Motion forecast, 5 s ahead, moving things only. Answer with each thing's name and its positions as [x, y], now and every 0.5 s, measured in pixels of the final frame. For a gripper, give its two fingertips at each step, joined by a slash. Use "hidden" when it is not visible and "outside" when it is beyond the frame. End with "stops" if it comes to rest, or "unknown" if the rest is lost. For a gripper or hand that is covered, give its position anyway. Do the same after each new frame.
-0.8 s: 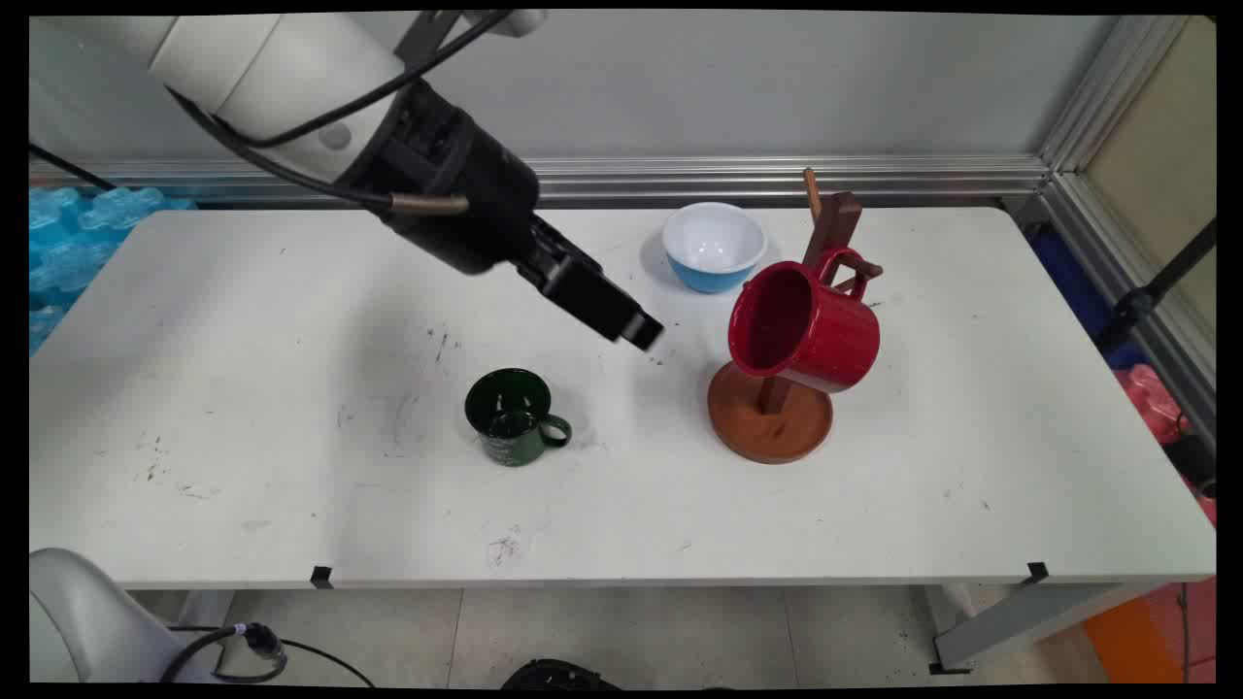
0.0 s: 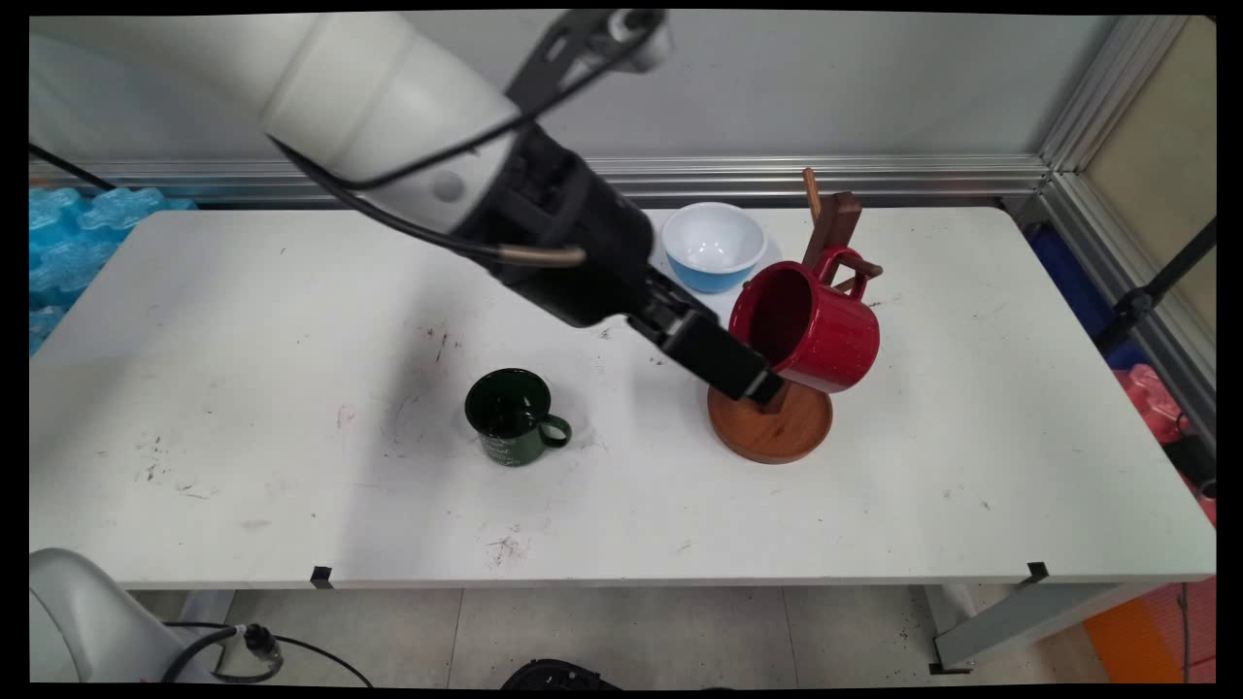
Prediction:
red mug: [806, 324] [806, 324] [806, 324] [812, 328] [817, 331] [828, 335] [861, 348] [890, 363] [864, 383] [802, 382] [672, 332]
robot gripper: [775, 394]/[732, 346] [836, 390]/[784, 342] [897, 386]/[835, 338] [889, 382]/[837, 342] [879, 376]/[841, 349] [872, 372]/[856, 360] [912, 387]/[894, 375] [948, 404]/[927, 390] [917, 431]/[900, 413] [849, 431]/[835, 413] [707, 374]/[698, 360]

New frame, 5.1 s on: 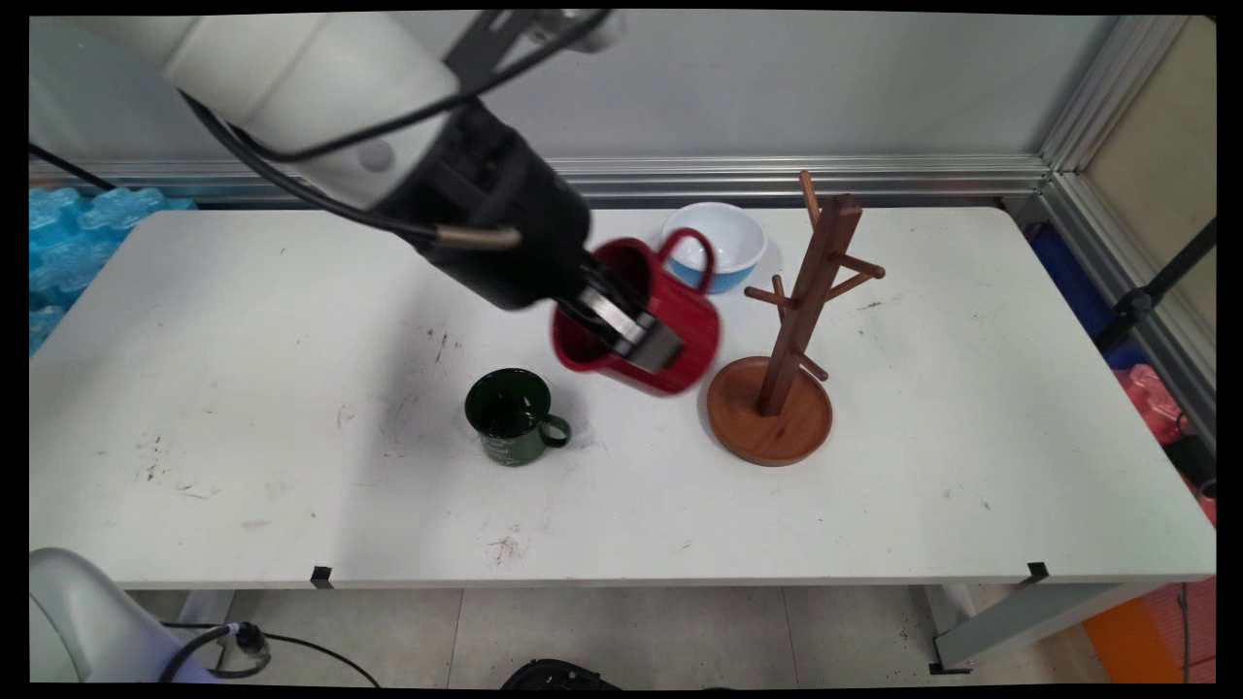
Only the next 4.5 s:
red mug: [639, 317] [562, 276] [511, 217] [514, 235] [518, 252] [520, 269] [518, 282] [518, 292] stops
robot gripper: [670, 357]/[662, 344] [585, 313]/[583, 299] [532, 252]/[532, 241] [529, 267]/[529, 255] [526, 282]/[526, 268] [523, 295]/[523, 282] [521, 308]/[521, 294] [520, 318]/[520, 304] [523, 321]/[523, 306] [528, 331]/[522, 296]

